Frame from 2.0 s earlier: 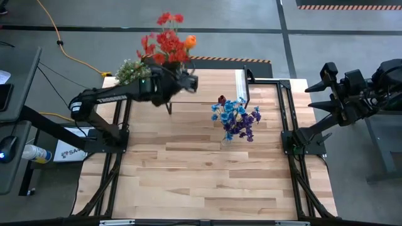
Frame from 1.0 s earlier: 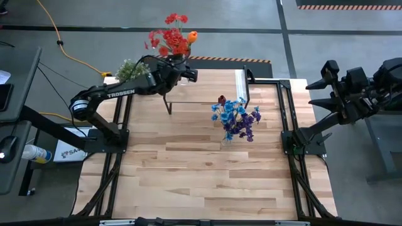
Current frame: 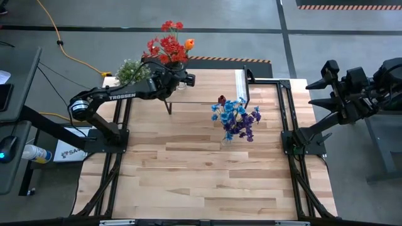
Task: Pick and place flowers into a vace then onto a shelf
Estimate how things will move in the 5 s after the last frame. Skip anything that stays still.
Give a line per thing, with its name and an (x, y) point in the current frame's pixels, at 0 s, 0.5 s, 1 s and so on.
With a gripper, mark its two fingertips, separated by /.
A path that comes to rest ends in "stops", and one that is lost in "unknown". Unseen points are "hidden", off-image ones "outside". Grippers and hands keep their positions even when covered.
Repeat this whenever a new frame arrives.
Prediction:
robot's left gripper: (177, 67)/(185, 69) (178, 71)/(188, 73) (178, 75)/(188, 77) (176, 75)/(187, 78) (176, 75)/(187, 78) (174, 75)/(188, 79) (171, 75)/(186, 79) (172, 78)/(188, 83) (171, 82)/(187, 90) (173, 95)/(186, 106) (174, 115)/(184, 130)
robot's right gripper: (306, 102)/(302, 90) (306, 102)/(302, 90) (306, 102)/(302, 90) (306, 103)/(302, 90) (306, 103)/(302, 90) (307, 104)/(302, 91) (307, 105)/(303, 93) (308, 105)/(303, 92) (308, 105)/(303, 92) (309, 108)/(303, 95) (313, 119)/(305, 107)

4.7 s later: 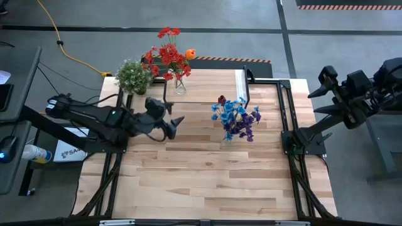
robot's left gripper: (173, 103)/(185, 116) (175, 121)/(182, 137) (172, 124)/(180, 140) stops
robot's right gripper: (311, 111)/(304, 98) (314, 127)/(305, 116) (322, 111)/(316, 100) (322, 110)/(317, 99) (301, 122)/(297, 113) (283, 125)/(283, 117) (280, 130)/(279, 122) (269, 137)/(267, 129) (259, 142)/(258, 135) (255, 137)/(254, 130) (255, 137)/(254, 131)

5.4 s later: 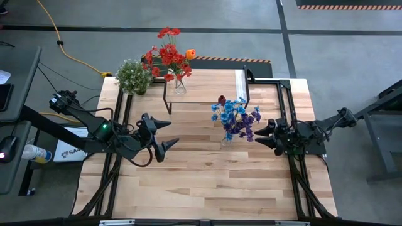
robot's right gripper: (255, 139)/(254, 133) (252, 146)/(250, 140) (247, 142)/(248, 136) (245, 139)/(247, 133) (244, 137)/(245, 132) (239, 134)/(240, 128) (235, 134)/(236, 128) (233, 137)/(234, 131) (233, 138)/(234, 129) (231, 138)/(232, 128) (228, 136)/(230, 127)

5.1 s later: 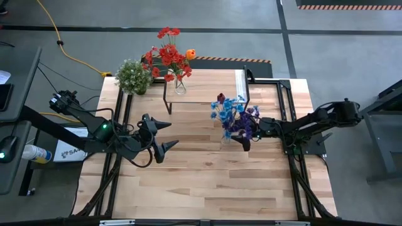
glass vase with blue and purple flowers: (234, 119) (233, 119) (233, 118) (233, 117) (231, 116) (231, 116) (231, 111) (235, 108) (236, 103) (236, 88) (238, 72)
robot's right gripper: (228, 136)/(230, 127) (227, 136)/(228, 127) (226, 135)/(228, 126) (226, 134)/(228, 125) (222, 134)/(225, 124) (222, 132)/(225, 123) (222, 131)/(224, 124) (223, 130)/(224, 125) (222, 128)/(222, 122) (222, 113)/(223, 106) (229, 86)/(232, 80)

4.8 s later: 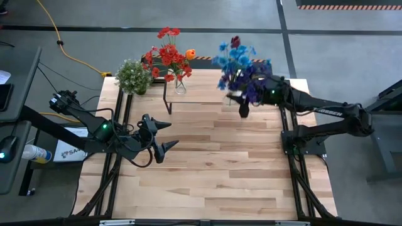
glass vase with blue and purple flowers: (240, 74) (236, 69) (232, 64) (229, 60) stops
robot's right gripper: (226, 96)/(228, 90) (227, 82)/(229, 76) (219, 84)/(222, 78) (220, 80)/(223, 74) (219, 80)/(222, 74) (219, 81)/(222, 74) (219, 84)/(224, 75) (220, 84)/(225, 75) (223, 81)/(229, 72) (227, 79)/(233, 69) (234, 75)/(240, 66)

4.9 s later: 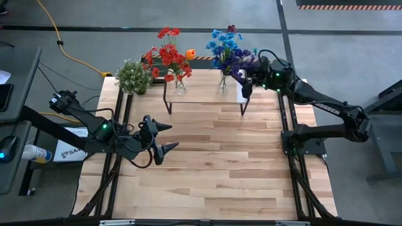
robot's left gripper: (172, 127)/(179, 144) (172, 127)/(179, 144) (172, 127)/(179, 144) (173, 135)/(177, 153) (171, 134)/(175, 151) (166, 133)/(169, 149) (163, 130)/(164, 146) (163, 128)/(164, 143) (166, 122)/(167, 136) (164, 118)/(164, 133) (162, 119)/(164, 134)
robot's right gripper: (232, 76)/(238, 66) (242, 77)/(249, 68) (257, 80)/(263, 70) (272, 84)/(278, 76) (280, 106)/(282, 95) (289, 108)/(292, 98) (280, 112)/(283, 102) (277, 112)/(280, 103) (277, 113)/(280, 104) (265, 113)/(266, 105) (258, 115)/(259, 107)

